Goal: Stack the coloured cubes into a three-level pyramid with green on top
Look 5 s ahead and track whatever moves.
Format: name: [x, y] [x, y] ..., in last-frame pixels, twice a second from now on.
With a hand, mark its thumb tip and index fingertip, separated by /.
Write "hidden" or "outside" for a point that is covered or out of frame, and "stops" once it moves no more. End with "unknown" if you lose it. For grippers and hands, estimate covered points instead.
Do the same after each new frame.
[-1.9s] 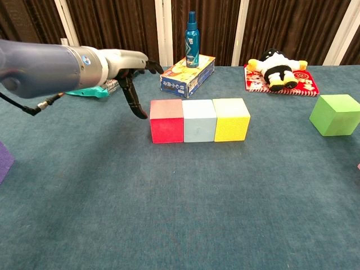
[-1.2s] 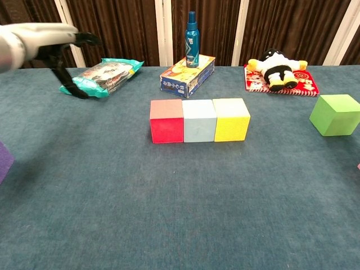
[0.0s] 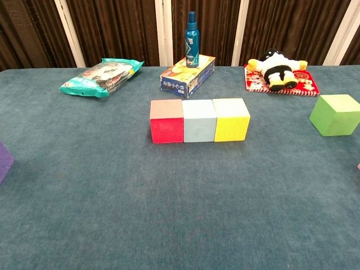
pink cube: [359, 167] [359, 167] [359, 167] [359, 156] [328, 75] [264, 68] [214, 76] [207, 83] [210, 87] [214, 89] [217, 89]
right robot hand: outside outside outside outside [332, 64]/[307, 11] [270, 75]/[252, 30] [215, 80]/[204, 42] [207, 87]/[200, 51] [209, 91]/[203, 56] [213, 92]/[206, 58] [217, 92]/[210, 58]

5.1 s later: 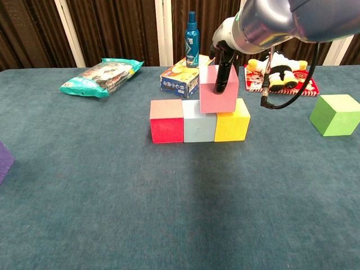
right robot hand: [218, 92]/[211, 58] [218, 97]/[211, 63] [217, 94]/[210, 61] [220, 97]/[213, 63] [220, 99]/[213, 64] [217, 99]/[209, 65] [218, 97]/[210, 62] [212, 91]/[202, 51] [212, 92]/[201, 54] stops

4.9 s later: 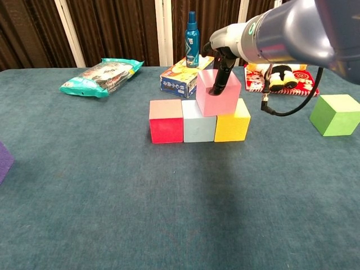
right robot hand: [213, 93]/[203, 56] [211, 91]/[202, 53] [213, 92]/[204, 55] [213, 92]/[206, 55] [215, 95]/[207, 57] [217, 98]/[209, 61] [226, 96]/[217, 57] [259, 82]/[248, 38] outside outside outside

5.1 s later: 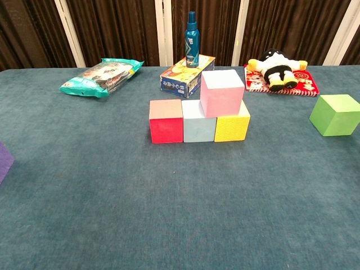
purple cube: [2, 162] [2, 162] [2, 162] [1, 163] [4, 141] [44, 89] [100, 80] [144, 80] [173, 83] [183, 88] [185, 92]
left robot hand: outside outside outside outside [0, 141]/[11, 97] [31, 92]/[64, 41] [92, 81]/[119, 34] [141, 81]/[161, 41] [172, 83]/[188, 45] [183, 88]/[198, 51] [185, 92]/[200, 55]

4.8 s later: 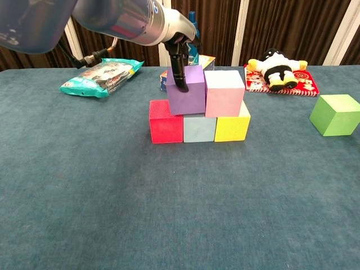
left robot hand: [186, 91]/[201, 53] [185, 95]/[200, 58] [187, 96]/[201, 59] [188, 96]/[202, 59] [185, 96]/[199, 60] [181, 96]/[197, 58] [170, 92]/[189, 53] [178, 94]/[197, 53] [163, 87]/[184, 44] [153, 89]/[174, 46] [157, 96]/[179, 52]

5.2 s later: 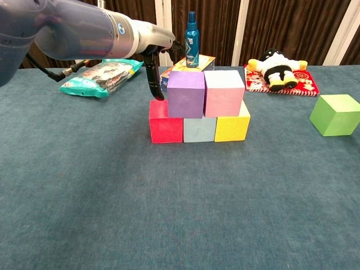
left robot hand: [161, 99]/[184, 55] [168, 100]/[190, 57] [168, 100]/[190, 56] [163, 100]/[184, 57] [161, 95]/[181, 52] [151, 82]/[172, 38] [99, 64]/[119, 11] outside outside outside outside
right robot hand: outside outside outside outside outside outside outside outside outside [359, 114]/[332, 79] [359, 122]/[333, 89]

